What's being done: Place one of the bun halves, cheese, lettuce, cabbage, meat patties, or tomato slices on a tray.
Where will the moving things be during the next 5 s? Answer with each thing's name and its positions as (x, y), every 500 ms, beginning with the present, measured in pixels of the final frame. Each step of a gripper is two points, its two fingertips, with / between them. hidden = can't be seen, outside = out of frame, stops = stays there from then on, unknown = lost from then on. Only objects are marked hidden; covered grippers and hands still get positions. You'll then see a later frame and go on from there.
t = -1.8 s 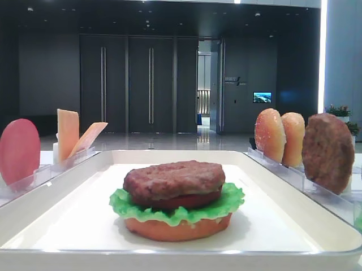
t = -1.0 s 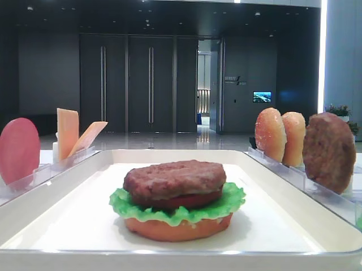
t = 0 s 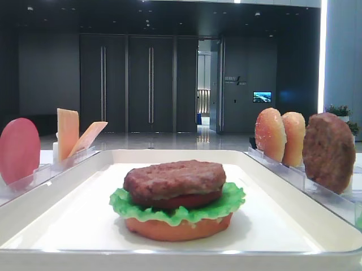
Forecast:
black robot gripper: outside outside outside outside outside (2, 49)/(15, 48) (14, 51)/(46, 51) (63, 65)/(94, 63) (83, 90)/(114, 90) (84, 106)/(114, 106) (84, 117)/(115, 117)

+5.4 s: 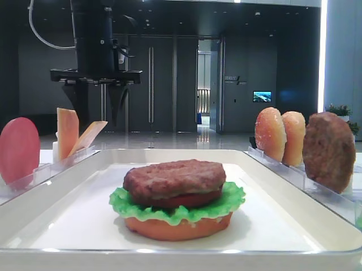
orange cheese slice: (85, 142) (85, 142) (85, 142) (85, 142) (85, 140) (94, 127) (106, 111) (132, 77) (137, 42) (116, 15) (134, 3)
black robot gripper: (84, 125)/(115, 125) (83, 130)/(113, 131) (81, 130)/(109, 131) (81, 134)/(99, 135) (80, 135)/(89, 137) (90, 122)/(96, 124) (103, 104)/(107, 106) (127, 69)/(132, 69) (129, 30)/(135, 29) outside outside

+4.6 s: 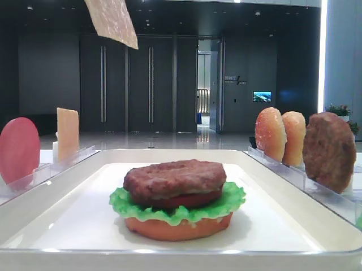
orange cheese slice: (111, 10) (140, 1) (144, 42) (154, 82) (171, 116) (176, 136) (168, 145) (161, 150) (158, 154) (156, 161) (155, 169)
black robot gripper: outside outside outside (141, 70)/(151, 64) (158, 104)/(168, 96) (162, 123)/(172, 115) (151, 135)/(160, 127) (136, 148)/(166, 121) (127, 151)/(171, 111) (116, 145)/(165, 106) (87, 126)/(140, 95)

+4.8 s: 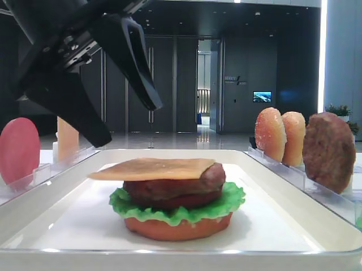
black robot gripper: (105, 143)/(158, 108) (69, 108)/(121, 82) (33, 72)/(84, 56) (9, 52)/(51, 39) outside outside outside outside outside outside outside

